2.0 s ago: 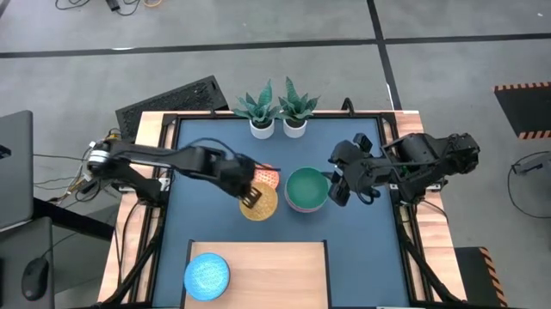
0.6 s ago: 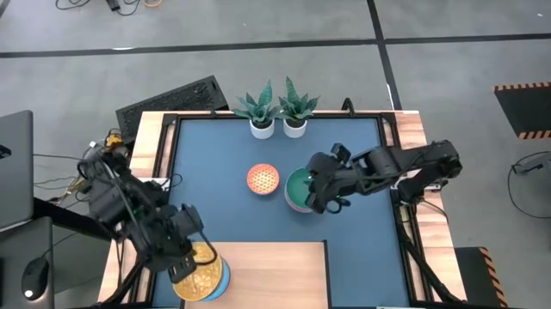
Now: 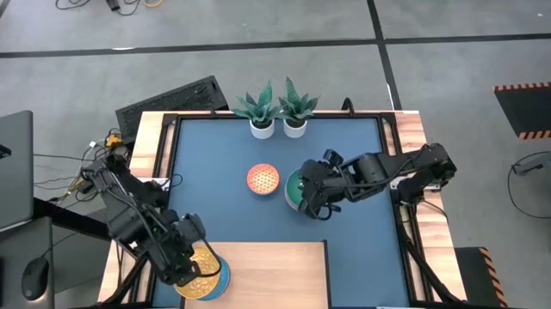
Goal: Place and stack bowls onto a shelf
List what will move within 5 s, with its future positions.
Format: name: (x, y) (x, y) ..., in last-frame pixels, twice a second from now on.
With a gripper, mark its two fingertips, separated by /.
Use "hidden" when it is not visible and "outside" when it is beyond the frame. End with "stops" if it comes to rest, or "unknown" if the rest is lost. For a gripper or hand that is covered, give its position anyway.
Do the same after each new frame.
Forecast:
robot's left gripper: (192, 254)/(192, 254) (195, 253)/(195, 253) (198, 253)/(198, 253) (200, 255)/(200, 255) (196, 257)/(196, 257) (198, 258)/(198, 258) (199, 260)/(199, 260) (197, 258)/(198, 259) (197, 253)/(200, 258) (190, 240)/(195, 248) (197, 242)/(197, 242)
robot's right gripper: (299, 188)/(306, 176) (299, 188)/(306, 176) (299, 188)/(306, 176) (299, 188)/(306, 176) (299, 188)/(306, 176) (299, 188)/(306, 176) (299, 188)/(306, 176) (299, 188)/(306, 176) (299, 188)/(306, 176) (299, 188)/(306, 176) (284, 186)/(290, 174)

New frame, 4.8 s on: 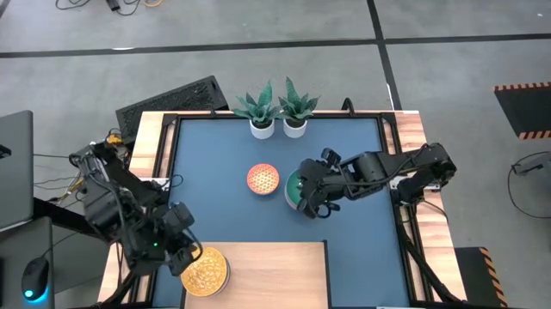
orange patterned bowl: (263, 179) (263, 179) (263, 179) (263, 179) (263, 179) (263, 179) (261, 180) (257, 182) (253, 184) (236, 205) (210, 240)
robot's left gripper: (194, 243)/(197, 248) (197, 210)/(198, 212) (225, 155)/(232, 161) (258, 149)/(267, 156) (260, 153)/(267, 161) (259, 160)/(264, 169) (256, 169)/(259, 176) (259, 171)/(259, 171) (260, 167)/(260, 167) (219, 189)/(219, 189) (203, 233)/(203, 233)
robot's right gripper: (297, 188)/(303, 176) (273, 173)/(278, 162) (304, 151)/(311, 140) (337, 140)/(345, 129) (353, 135)/(361, 124) (355, 135)/(362, 123) (355, 135)/(362, 123) (354, 133)/(362, 122) (346, 136)/(354, 125) (327, 141)/(335, 130) (314, 149)/(321, 138)

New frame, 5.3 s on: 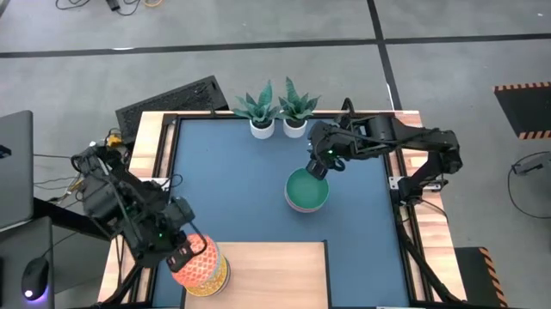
orange patterned bowl: (195, 261) (197, 265) (199, 269) (201, 270) (201, 270) (201, 270) (202, 269) (202, 269) (203, 271) stops
robot's left gripper: (191, 242)/(191, 242) (189, 250)/(189, 250) (193, 254)/(193, 254) (194, 253)/(194, 253) (195, 254)/(195, 254) (195, 254)/(195, 254) (195, 254)/(195, 254) (194, 253)/(194, 253) (194, 256)/(194, 256) (196, 256)/(196, 257) (195, 256)/(198, 259)

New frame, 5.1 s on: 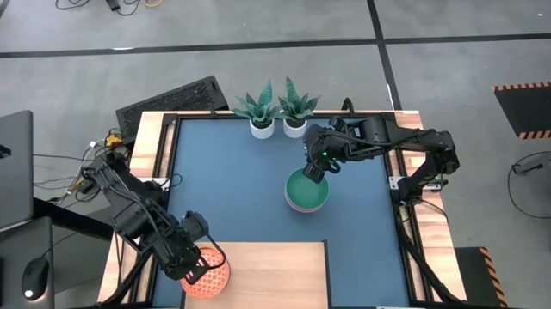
green bowl: (307, 188) (307, 188) (307, 188) (307, 188) (307, 188) (307, 188) (307, 188) (307, 188) (304, 187) (297, 187) (288, 195)
robot's left gripper: (195, 255)/(198, 259) (185, 254)/(188, 257) (189, 252)/(193, 257) (187, 248)/(195, 260) (190, 243)/(197, 256) (199, 231)/(204, 245) (200, 225)/(205, 239) (199, 213)/(204, 227) (200, 209)/(205, 224) (200, 210)/(205, 225) (199, 214)/(204, 229)
robot's right gripper: (306, 155)/(312, 144) (306, 155)/(312, 144) (306, 155)/(312, 144) (306, 155)/(312, 144) (300, 154)/(307, 143) (308, 161)/(314, 150) (316, 166)/(322, 158) (304, 159)/(310, 150) (305, 174)/(309, 165) (308, 165)/(308, 165) (294, 177)/(294, 176)

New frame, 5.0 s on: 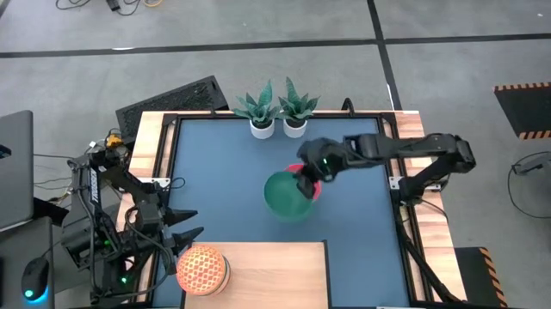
green bowl: (288, 195) (282, 241) (279, 269) (283, 271) (285, 274) stops
robot's left gripper: (199, 214)/(204, 229) (200, 217)/(205, 232) (200, 222)/(205, 238) (200, 226)/(204, 242) (200, 226)/(204, 242) (200, 227)/(204, 243) (201, 225)/(205, 240) (205, 218)/(210, 233) (209, 210)/(216, 223) stops
robot's right gripper: (294, 177)/(294, 176) (279, 230)/(279, 230) (282, 243)/(282, 242) (287, 244)/(287, 243) (288, 250)/(289, 247) (281, 247)/(284, 234) (293, 174)/(299, 162) (303, 166)/(308, 156) (307, 176)/(311, 168) (306, 173)/(309, 165) (301, 172)/(304, 165)

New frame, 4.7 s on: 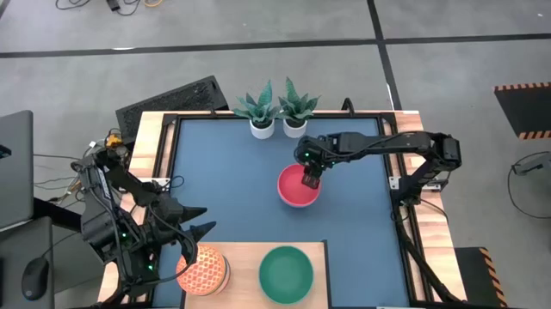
red bowl: (299, 185) (298, 187) (297, 187) (296, 187) (296, 187) (296, 187) (296, 187) (296, 186) (296, 181) (292, 173) (294, 242)
robot's right gripper: (305, 172)/(309, 163) (300, 171)/(301, 166) (301, 168)/(301, 168) (298, 159)/(298, 159) (299, 166)/(303, 155) (299, 167)/(302, 156) (297, 170)/(300, 160) (299, 170)/(301, 165) (303, 163)/(303, 163) (301, 156)/(301, 156) (293, 213)/(293, 213)

